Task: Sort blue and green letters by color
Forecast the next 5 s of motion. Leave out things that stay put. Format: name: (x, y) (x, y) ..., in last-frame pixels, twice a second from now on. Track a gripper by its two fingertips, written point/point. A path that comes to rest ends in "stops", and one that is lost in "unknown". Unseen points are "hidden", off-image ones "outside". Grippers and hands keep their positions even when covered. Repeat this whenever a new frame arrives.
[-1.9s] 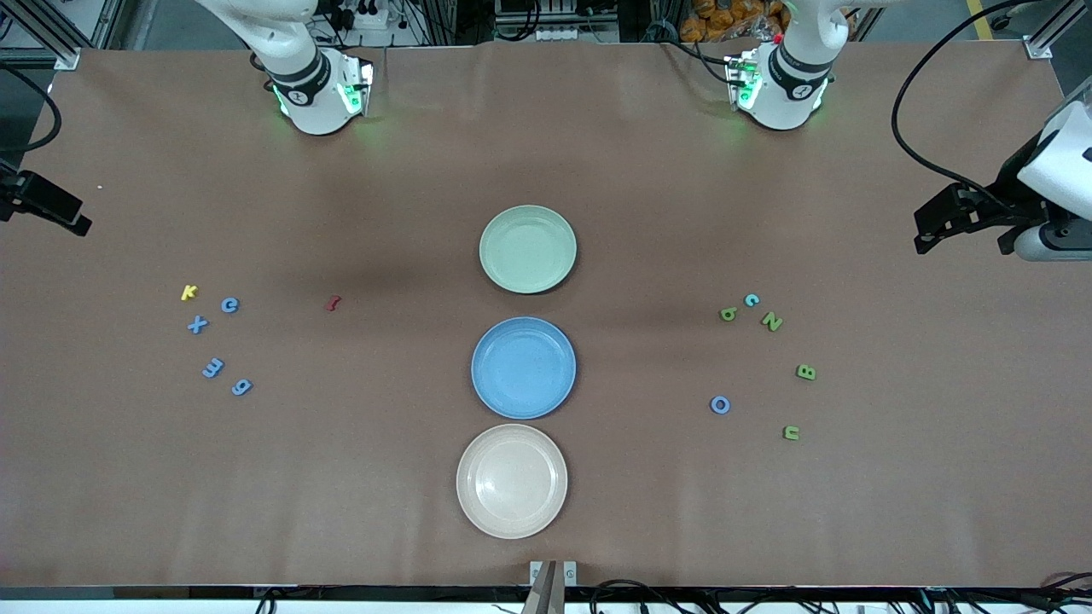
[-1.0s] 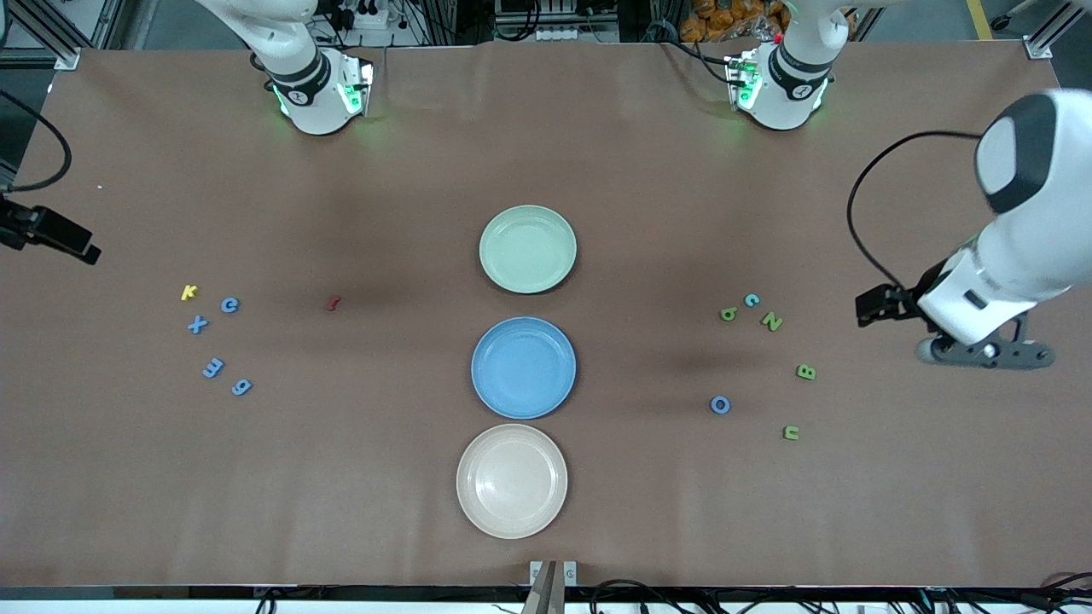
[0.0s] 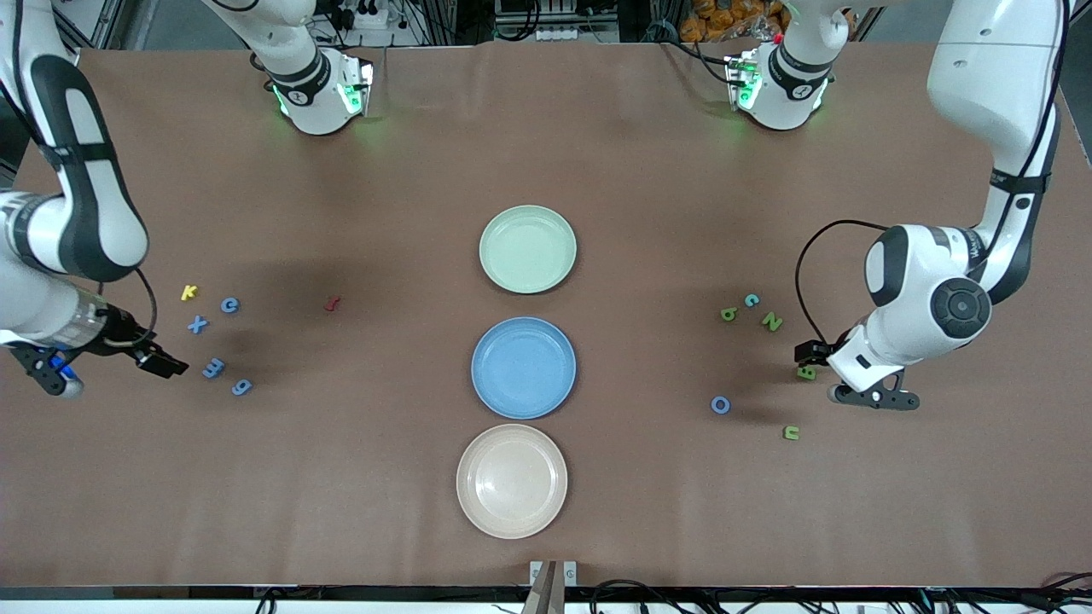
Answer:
blue letter E: (213, 367) (213, 367) (213, 367) (213, 367) (236, 367) (293, 368) (350, 370) (414, 372) (485, 375) (520, 371) (525, 368)
robot's left gripper: (802, 364)/(850, 369) (803, 363)/(849, 372) (800, 364)/(843, 374) (795, 371)/(831, 379) (804, 377)/(820, 381) (768, 368)/(785, 372) (672, 330)/(689, 330) (604, 291)/(620, 288) (547, 270)/(561, 265) (523, 265)/(542, 256) (575, 311)/(614, 296)
robot's right gripper: (153, 339)/(183, 368) (181, 347)/(203, 378) (200, 346)/(221, 376) (214, 358)/(222, 368) (207, 359)/(215, 369) (214, 363)/(223, 372) (328, 365)/(339, 374) (424, 358)/(435, 367) (486, 363)/(497, 372) (510, 356)/(533, 373) (447, 368)/(480, 401)

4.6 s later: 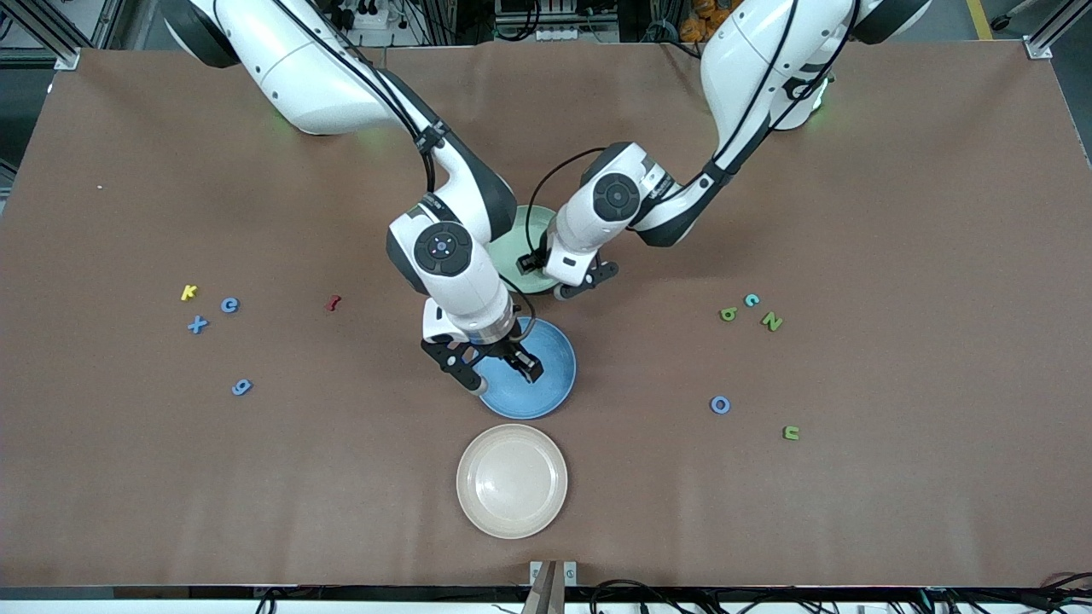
blue lowercase letter g: (242, 387) (242, 387) (242, 387) (242, 387) (242, 387) (242, 387) (242, 387) (242, 387) hidden hidden (475, 376)
robot's left gripper: (524, 269)/(546, 259) (588, 316)/(628, 303) (705, 361)/(749, 359) (761, 395)/(808, 402) (787, 423)/(834, 433) (783, 427)/(823, 436) (783, 430)/(815, 436) (789, 435)/(803, 438) (773, 427)/(787, 429) (711, 387)/(725, 387) (676, 333)/(689, 331)
robot's right gripper: (507, 356)/(532, 376) (431, 372)/(464, 406) (272, 408)/(300, 445) (200, 389)/(227, 426) (231, 374)/(256, 406) (226, 369)/(249, 399) (236, 378)/(247, 392) (238, 383)/(246, 391) (270, 386)/(279, 393) (388, 374)/(397, 382) (485, 370)/(496, 376)

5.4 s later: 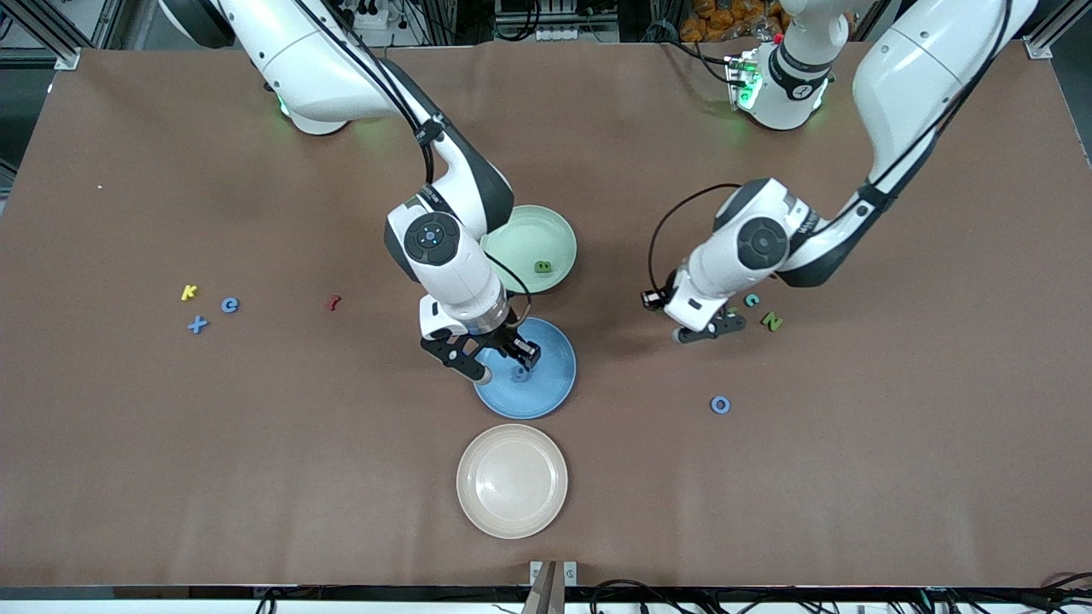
robot's left gripper: (650, 307)/(662, 304) (590, 282)/(601, 278) (531, 254)/(542, 250) (523, 274)/(552, 262) (619, 316)/(666, 312) (717, 319)/(764, 322) (788, 326)/(828, 322) (802, 325)/(819, 313) (781, 329)/(798, 315) (770, 331)/(788, 316) (768, 329)/(786, 314)
robot's right gripper: (509, 354)/(529, 365) (435, 362)/(471, 391) (278, 377)/(314, 404) (186, 364)/(224, 389) (170, 334)/(206, 355) (171, 316)/(206, 335) (178, 315)/(212, 334) (188, 317)/(215, 333) (195, 325)/(205, 331) (210, 349)/(223, 353) (325, 368)/(340, 369)

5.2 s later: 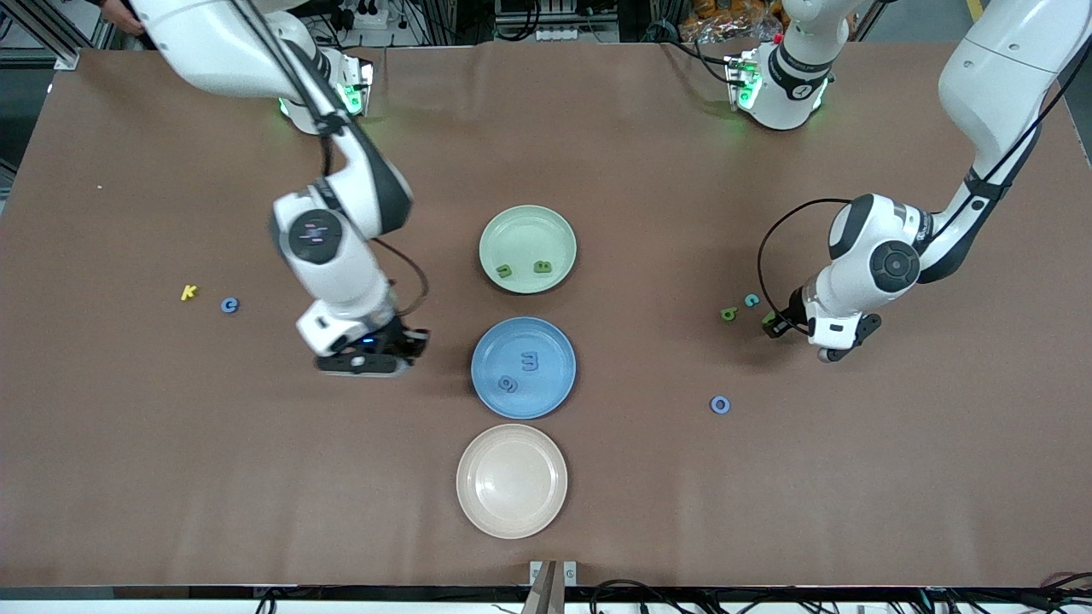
green letter N: (771, 321) (764, 325) (756, 330) hidden (561, 259) (548, 255) (527, 247) (517, 244) stops
robot's left gripper: (768, 330)/(786, 315) (769, 329)/(781, 319) (761, 338)/(773, 330) (694, 333)/(708, 326) (584, 281)/(599, 277) (533, 248)/(548, 243) (509, 244)/(536, 235) (529, 296)/(571, 284) (620, 353)/(668, 345) (710, 354)/(757, 353) (687, 315)/(730, 328)
robot's right gripper: (390, 361)/(405, 362) (493, 355)/(507, 354) (483, 355)/(525, 358) (344, 382)/(391, 395) (224, 373)/(274, 378) (183, 332)/(232, 334) (198, 306)/(243, 308) (187, 301)/(231, 303) (205, 305)/(248, 306) (218, 310)/(250, 310) (219, 311)/(234, 312)

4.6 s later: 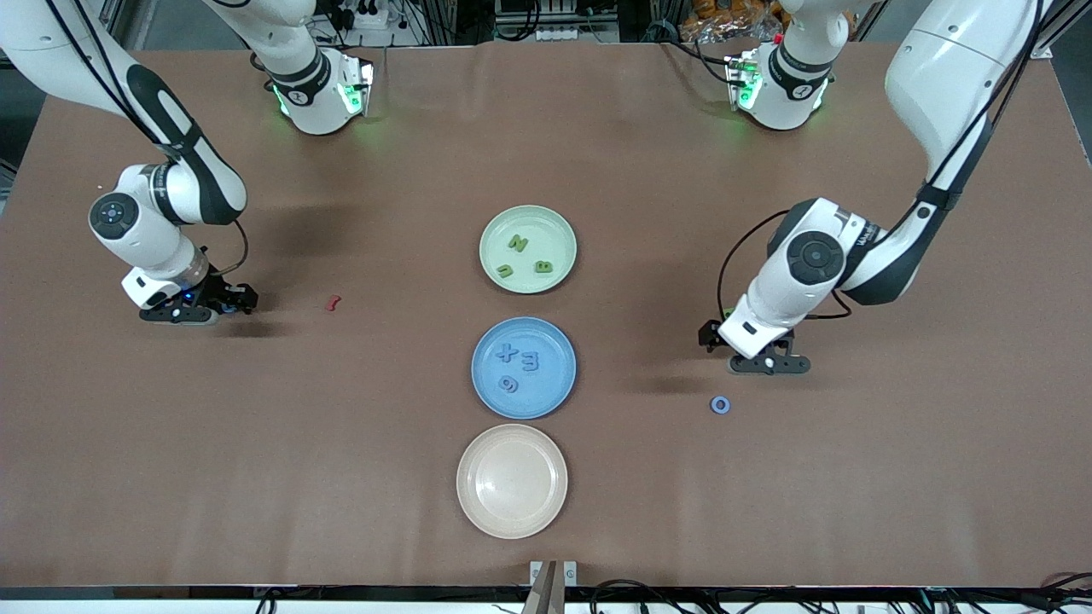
blue capital letter G: (229, 305) hidden hidden hidden hidden hidden (510, 377) stops
green letter P: (729, 314) hidden hidden hidden hidden hidden hidden hidden hidden (529, 242) hidden
robot's left gripper: (709, 349)/(755, 350) (688, 313)/(731, 329) (707, 305)/(741, 336) (703, 296)/(725, 331) (710, 300)/(728, 331) (722, 305)/(738, 331) (726, 313)/(732, 324) (677, 303)/(686, 313) (573, 255)/(586, 259) (522, 237)/(541, 240) (537, 284)/(585, 288)
robot's right gripper: (219, 311)/(248, 311) (219, 311)/(234, 312) (214, 321)/(229, 322) (290, 350)/(306, 352) (411, 359)/(428, 360) (472, 385)/(489, 385) (483, 380)/(521, 379) (405, 396)/(449, 405) (255, 392)/(302, 400) (138, 348)/(193, 355) (58, 250)/(125, 260)

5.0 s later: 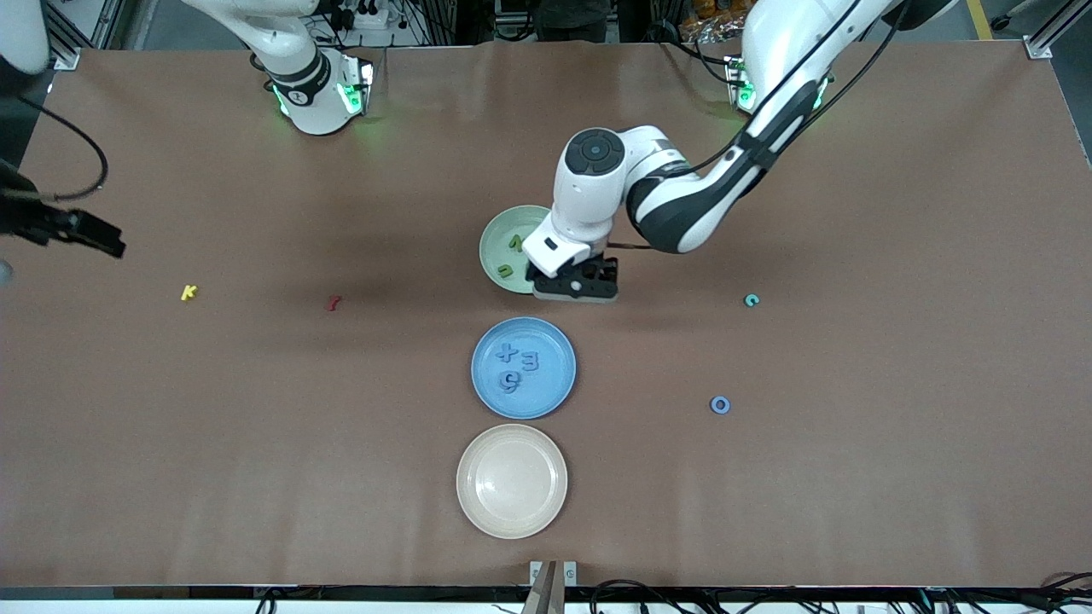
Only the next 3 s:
robot's left gripper: (542, 288)/(590, 292) (659, 334)/(720, 336) (780, 334)/(849, 328) (856, 313)/(926, 313) (913, 275)/(983, 274) (932, 249)/(1004, 248) (915, 229)/(989, 231)
robot's right gripper: (53, 242)/(121, 253) (39, 190)/(106, 199) (57, 237)/(120, 247) (34, 233)/(98, 245) (31, 232)/(95, 245) (34, 233)/(103, 241) (44, 232)/(113, 239)

